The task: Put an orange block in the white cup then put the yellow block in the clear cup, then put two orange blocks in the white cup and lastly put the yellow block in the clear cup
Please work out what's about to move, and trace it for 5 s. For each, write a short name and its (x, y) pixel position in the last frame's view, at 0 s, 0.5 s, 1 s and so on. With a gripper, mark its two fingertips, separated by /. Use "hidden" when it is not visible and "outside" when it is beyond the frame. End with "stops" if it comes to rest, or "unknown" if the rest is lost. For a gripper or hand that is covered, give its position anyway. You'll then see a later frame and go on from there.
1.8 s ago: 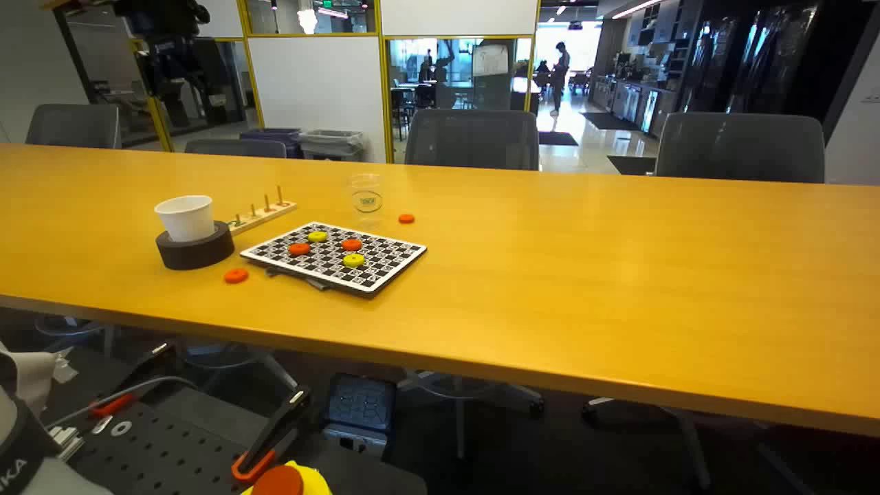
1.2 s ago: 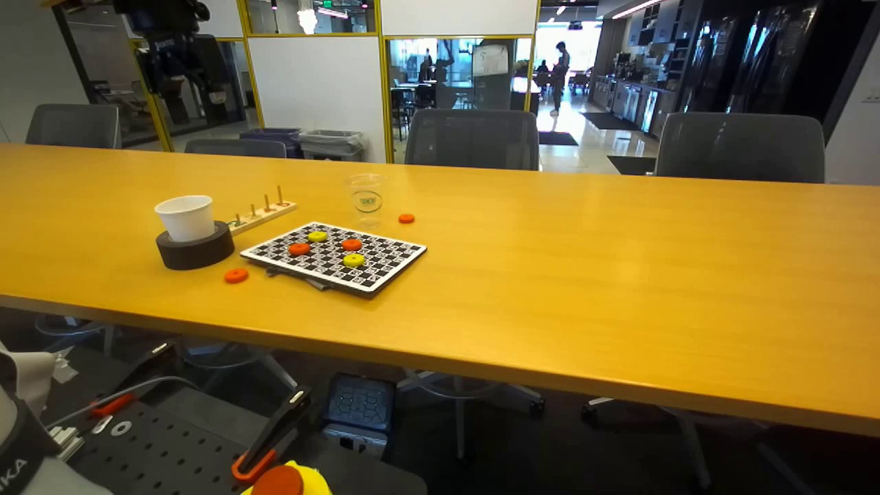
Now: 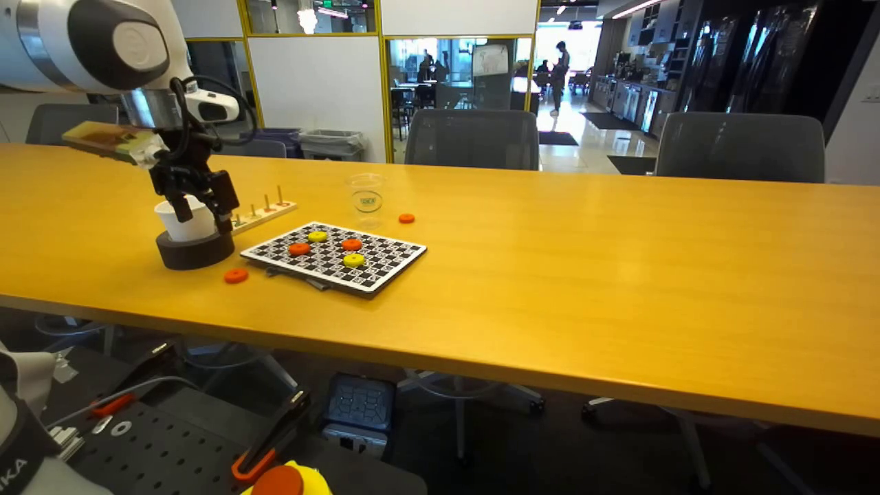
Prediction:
orange round block: (236, 275) (236, 275) (236, 275) (236, 275) (236, 275) (237, 276) (233, 269) (213, 243) (193, 217) (183, 194) (185, 187)
gripper: (225, 230)/(187, 219) (238, 258)/(205, 242) (243, 267)/(212, 251) (252, 275)/(223, 258) (255, 281)/(227, 264) (254, 282)/(228, 266) (249, 280)/(236, 272) (241, 269)/(226, 262) (208, 224)/(192, 220) (199, 193)/(181, 190) (202, 185)/(183, 183)

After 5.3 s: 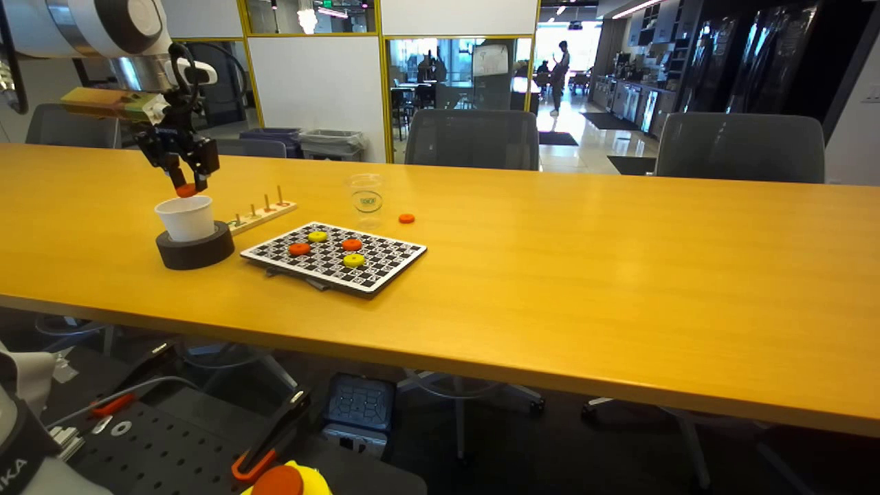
gripper: (203, 190)/(184, 188) (202, 197)/(182, 194) (212, 193)/(171, 187) (248, 186)/(207, 180) (304, 188)/(267, 180) (327, 212)/(294, 203) (326, 225)/(296, 215) (327, 232)/(299, 222) (330, 240)/(302, 229) (331, 242)/(304, 231) (330, 243)/(309, 234)

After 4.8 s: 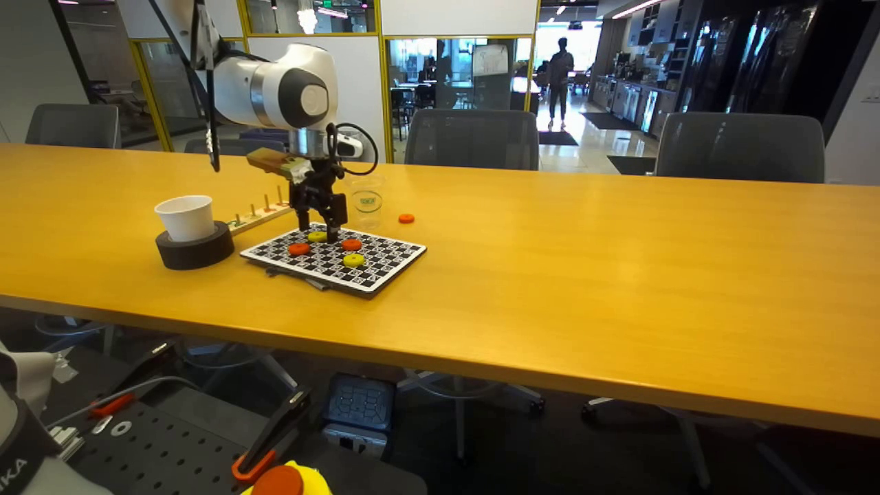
yellow round block: (318, 237) (318, 236) (321, 224) (328, 178) (339, 160) (355, 164) (365, 168) (366, 203) (366, 221) stops
gripper: (332, 242)/(305, 231) (327, 241)/(314, 235) (329, 232)/(317, 227) (338, 181)/(324, 178) (350, 160)/(335, 157) (366, 165)/(352, 162) (375, 173)/(361, 170) (383, 171)/(356, 164) (394, 162)/(363, 155) (407, 165)/(380, 156) (409, 188)/(390, 175)

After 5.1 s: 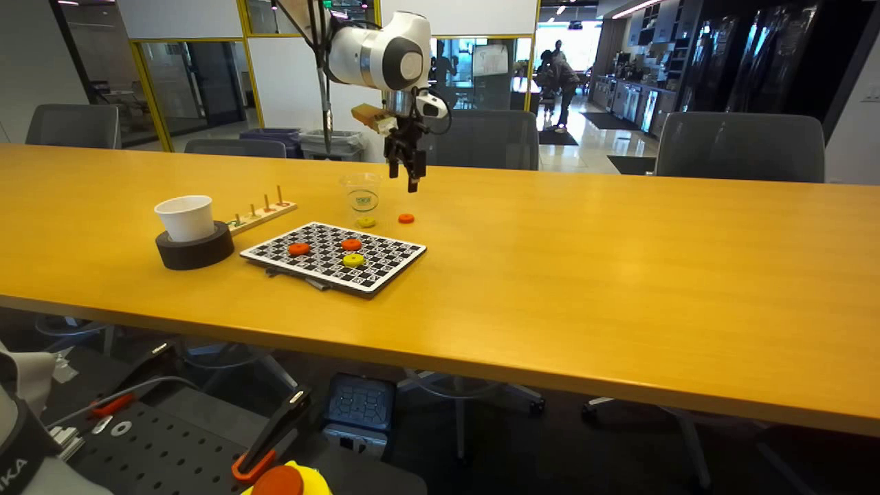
orange round block: (406, 219) (406, 219) (406, 219) (406, 219) (406, 219) (407, 212) (406, 180) (357, 149) (290, 148) (209, 172) (180, 189)
gripper: (412, 192)/(394, 179) (415, 206)/(399, 193) (411, 217)/(395, 204) (413, 223)/(397, 211) (411, 225)/(402, 218) (411, 223)/(403, 217) (417, 182)/(409, 178) (378, 144)/(368, 142) (292, 142)/(278, 141) (220, 175)/(202, 173) (193, 192)/(172, 189)

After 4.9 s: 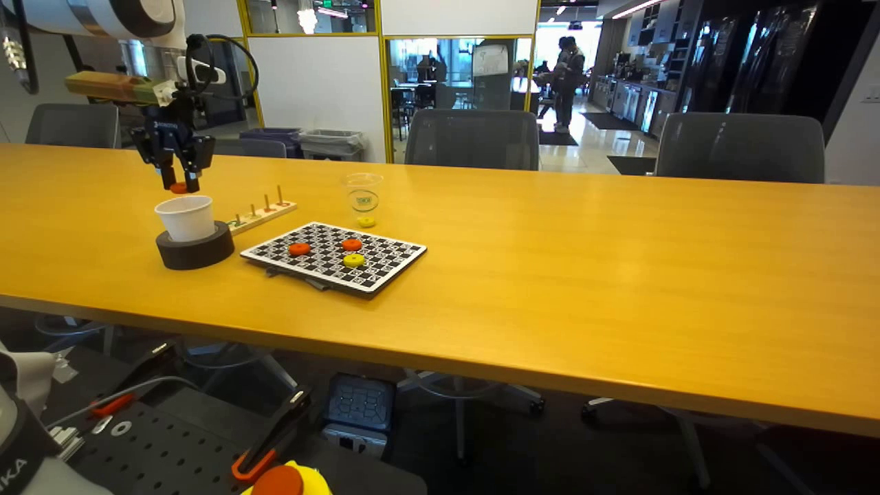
gripper: (195, 190)/(174, 188) (191, 194)/(170, 192) (202, 191)/(162, 186) (235, 186)/(194, 178) (278, 200)/(241, 190) (299, 228)/(266, 217) (307, 249)/(276, 236) (315, 249)/(286, 236) (317, 250)/(289, 237) (315, 253)/(291, 241) (311, 251)/(298, 245)

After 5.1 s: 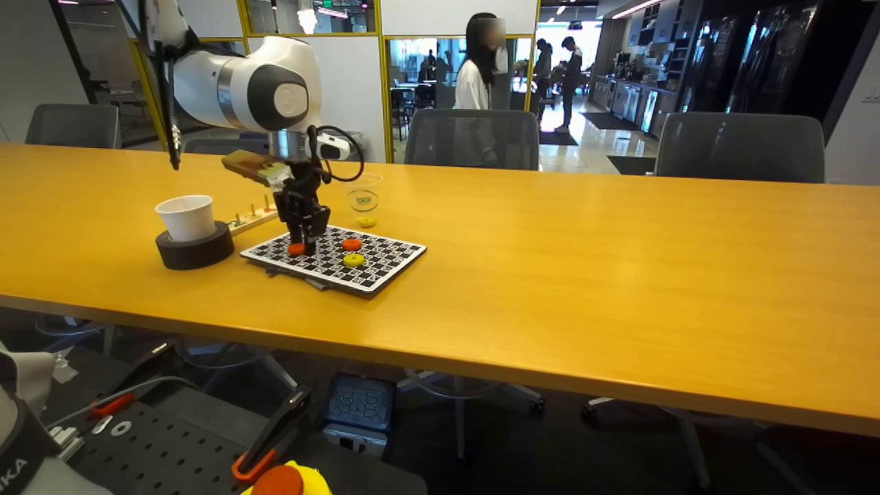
orange round block: (298, 249) (272, 226) (222, 198) (181, 189) (173, 188) hidden hidden hidden hidden hidden hidden
gripper: (310, 251)/(298, 245) (291, 228)/(278, 223) (235, 196)/(219, 193) (194, 188)/(176, 186) (194, 187)/(170, 185) (212, 183)/(172, 178) (262, 189)/(226, 183) (322, 208)/(285, 201) (359, 236)/(319, 228) (366, 262)/(326, 252) (372, 265)/(332, 255)

